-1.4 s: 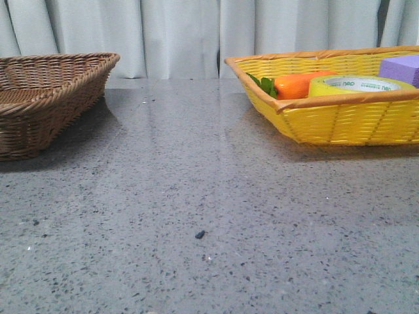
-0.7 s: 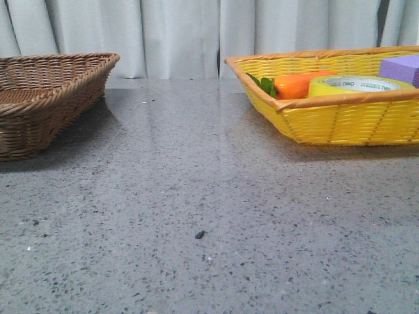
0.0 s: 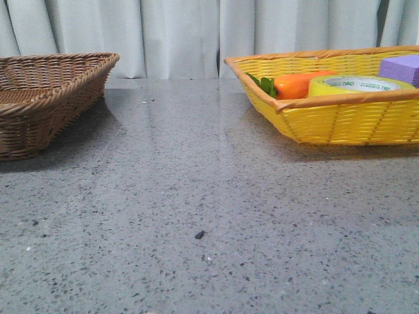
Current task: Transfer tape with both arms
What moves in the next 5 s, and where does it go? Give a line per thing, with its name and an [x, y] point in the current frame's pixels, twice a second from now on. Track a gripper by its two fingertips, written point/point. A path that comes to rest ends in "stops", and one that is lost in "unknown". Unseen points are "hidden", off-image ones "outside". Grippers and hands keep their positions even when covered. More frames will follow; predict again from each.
yellow tape roll: [362, 101] [362, 101] [362, 101] [362, 101] [362, 101] [362, 101] [362, 101] [363, 101] [368, 99] [290, 44] [218, 42]
robot's right gripper: outside outside outside outside outside outside [347, 49]/[376, 52] [343, 87]/[371, 87] [354, 92]/[363, 92] [325, 2]/[335, 3] [192, 25]/[203, 26]

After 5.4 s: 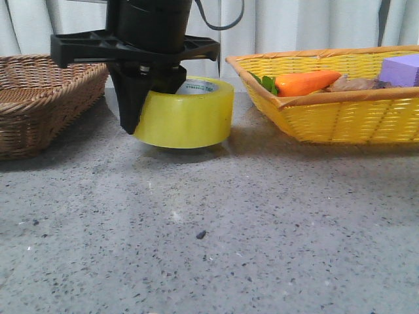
yellow tape roll: [184, 113] [180, 122] [177, 128] [177, 128] [177, 128] [177, 128] [174, 124] [106, 11] [5, 50] [8, 85] [9, 97]
robot's left gripper: outside outside outside [111, 19]/[141, 27] [196, 88]/[225, 101] [204, 137]/[231, 152] [215, 144]/[226, 150] [161, 26]/[172, 28] [39, 66]/[50, 68] [47, 100]/[57, 104] [12, 57]/[32, 62]
robot's right gripper: [178, 91]/[188, 89] [171, 87]/[192, 85] outside outside outside outside outside outside outside outside outside

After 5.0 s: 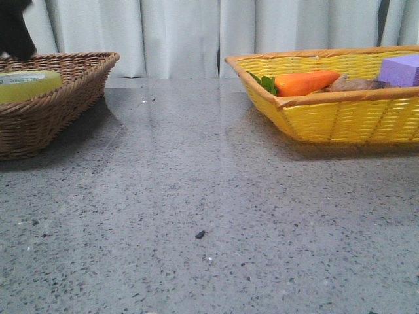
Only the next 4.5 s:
robot's left gripper: [12, 54]/[31, 60] outside outside outside outside outside outside stops

